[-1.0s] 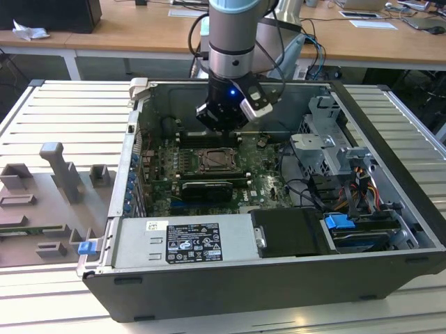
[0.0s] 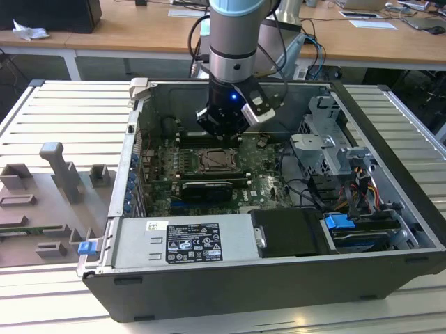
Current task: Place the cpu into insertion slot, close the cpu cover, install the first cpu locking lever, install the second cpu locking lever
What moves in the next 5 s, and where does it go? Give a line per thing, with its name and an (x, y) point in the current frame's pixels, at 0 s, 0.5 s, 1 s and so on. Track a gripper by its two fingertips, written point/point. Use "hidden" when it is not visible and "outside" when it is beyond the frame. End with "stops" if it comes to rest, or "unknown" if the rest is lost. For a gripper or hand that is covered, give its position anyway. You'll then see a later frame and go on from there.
gripper: (226, 147)/(225, 147) (226, 146)/(226, 147) (226, 149)/(226, 149) (226, 151)/(225, 151) (224, 158)/(224, 158) (224, 160)/(224, 160) (222, 163)/(222, 163) (216, 164)/(216, 164) (214, 167)/(213, 167) (213, 167)/(212, 167) (208, 169)/(208, 169)

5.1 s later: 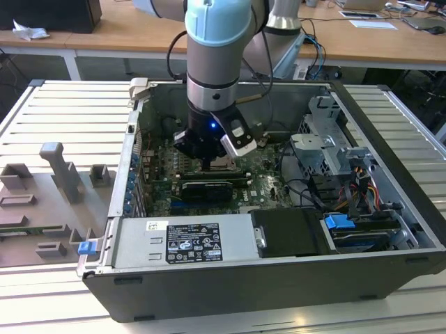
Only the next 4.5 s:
gripper: (207, 169)/(207, 169) (203, 170)/(203, 170) (203, 170)/(202, 170) (202, 172)/(202, 172) (201, 172)/(200, 172) (200, 172)/(200, 172) (198, 172)/(198, 172) (197, 172)/(197, 172) (197, 171)/(196, 171) (197, 168)/(196, 168)

